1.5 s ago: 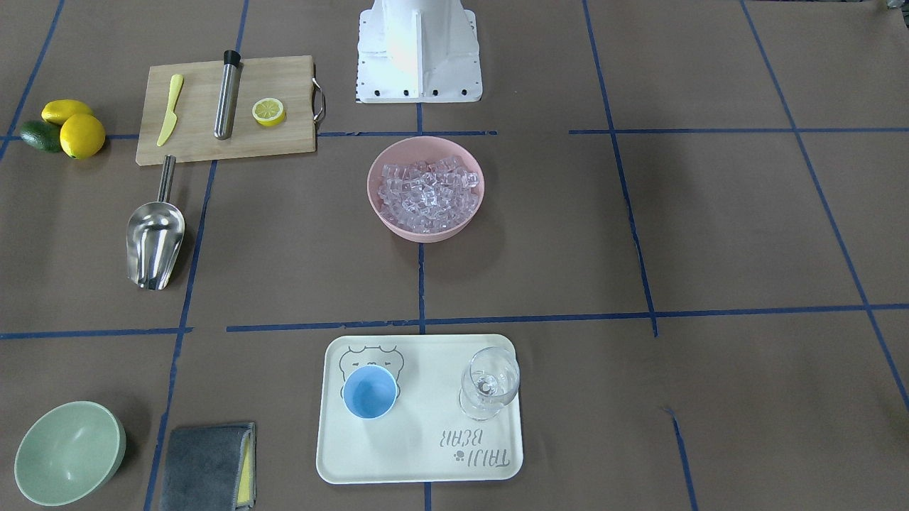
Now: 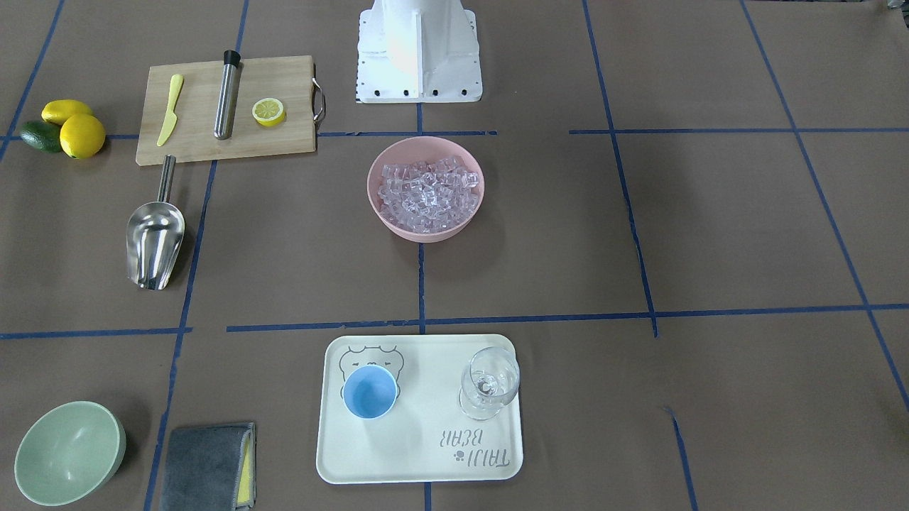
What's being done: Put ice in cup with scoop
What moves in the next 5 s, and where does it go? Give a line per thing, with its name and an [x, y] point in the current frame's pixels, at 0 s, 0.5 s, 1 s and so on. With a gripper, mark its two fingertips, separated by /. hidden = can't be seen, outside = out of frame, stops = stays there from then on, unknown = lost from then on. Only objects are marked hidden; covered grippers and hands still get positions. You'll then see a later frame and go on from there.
robot's left gripper: outside outside outside/[871, 250] [725, 285]/[685, 238] [594, 255]/[576, 208] [516, 236]/[510, 194] [490, 228]/[487, 187] [474, 221]/[469, 180] stops
robot's right gripper: outside outside outside outside outside [8, 204]/outside [60, 189]/outside [102, 183]/[40, 189] [147, 182]/[92, 185] [184, 178]/[134, 177] [196, 175]/[152, 174]

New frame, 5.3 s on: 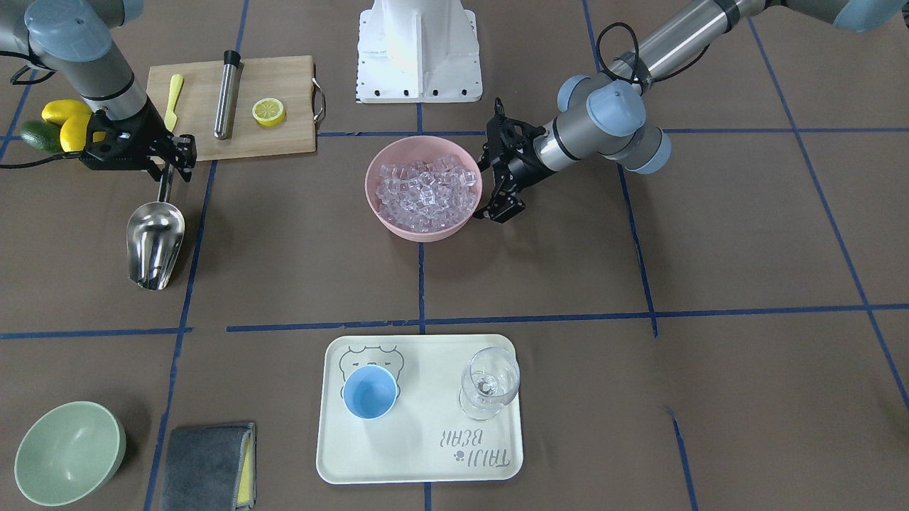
metal scoop: [156, 236] [156, 236] [173, 231] [191, 226] [212, 218] [249, 189] [286, 160] [324, 133] [358, 130] [374, 128] [375, 129]
robot's right gripper: [189, 178]/[158, 178] [182, 180]/[161, 181] [178, 181]/[167, 181] [178, 177]/[166, 178] [183, 174]/[172, 180] [186, 150]/[176, 159] [227, 106]/[217, 114] [269, 84]/[261, 92] [304, 81]/[296, 89] [322, 75]/[316, 83] [328, 76]/[322, 84]

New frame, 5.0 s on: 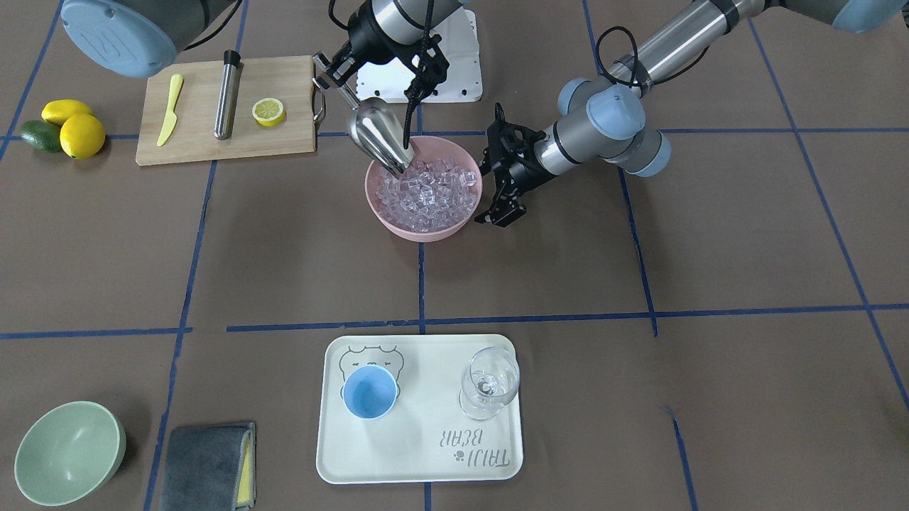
metal scoop: [375, 129] [384, 141] [394, 152] [399, 160] [404, 168] [406, 174] [406, 177] [406, 179] [406, 179] [404, 177] [390, 165]
portion of clear ice cubes: [423, 194] [423, 194] [423, 195] [426, 196] [429, 197] [430, 197] [428, 196] [425, 194] [422, 191] [417, 187] [400, 175]
robot's right gripper: [328, 76]/[322, 84] [335, 88]/[329, 96] [346, 104]/[340, 111] [353, 120]/[347, 128] [358, 132]/[352, 139] [355, 140]/[349, 147] [353, 148]/[347, 155] [355, 157]/[349, 164] [355, 156]/[348, 163] [344, 151]/[338, 158] [327, 133]/[320, 141]

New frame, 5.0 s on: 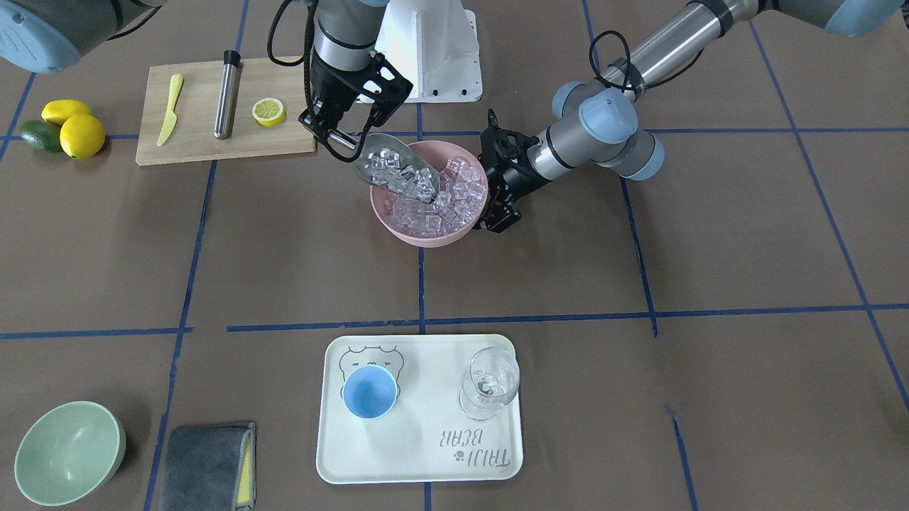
metal scoop: [391, 165] [379, 162] [367, 190] [355, 223] [343, 255] [336, 288] [330, 323] [326, 342] [324, 332] [318, 328] [309, 325]
portion of clear ice cubes: [401, 175] [392, 173] [380, 203] [368, 237] [356, 270] [350, 306] [345, 342] [346, 366] [355, 365] [361, 372] [367, 382]
robot's right gripper: [327, 133]/[320, 141] [314, 129]/[306, 137] [303, 128]/[295, 136] [279, 136]/[269, 143] [282, 180]/[270, 188] [283, 250]/[271, 259] [274, 272]/[262, 281] [268, 265]/[256, 274] [264, 253]/[252, 262] [256, 250]/[244, 260] [250, 250]/[238, 260]

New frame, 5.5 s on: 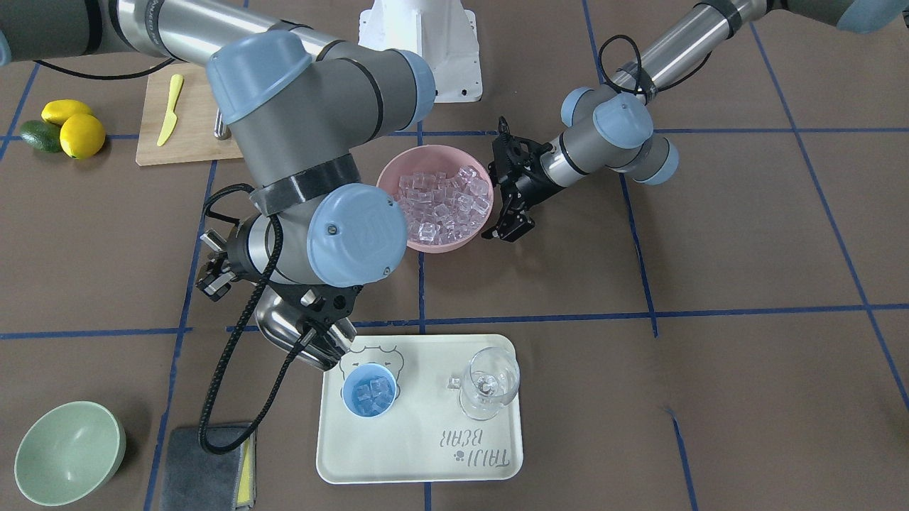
metal scoop: [300, 322] [289, 331] [279, 340] [236, 320] [183, 293] [131, 265] [138, 252] [144, 238] [150, 232] [155, 232] [161, 233]
robot's left gripper: [480, 242]/[473, 200] [481, 242]/[473, 201] [481, 242]/[473, 201] [483, 243]/[475, 202] [495, 248]/[488, 207] [508, 250]/[501, 209] stops
robot's right gripper: [230, 247]/[218, 258] [217, 247]/[206, 260] [216, 248]/[202, 259] [202, 241]/[183, 249] [160, 216]/[142, 222] [132, 179]/[115, 182] [156, 164]/[140, 165] [172, 171]/[158, 171] [174, 173]/[162, 173] [182, 174]/[169, 174] [193, 178]/[153, 177]

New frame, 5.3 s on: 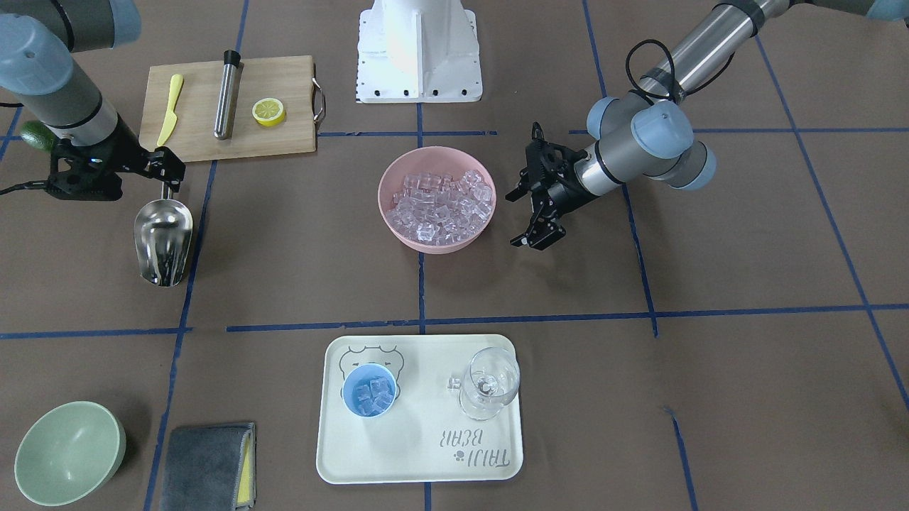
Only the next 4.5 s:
robot's left gripper: [510, 249]/[504, 207] [511, 250]/[505, 208] [525, 260]/[516, 218] [594, 299]/[572, 256] [773, 324]/[728, 281] outside outside outside outside outside
robot's right gripper: [175, 188]/[121, 187] [60, 204]/outside outside outside outside outside outside outside outside outside

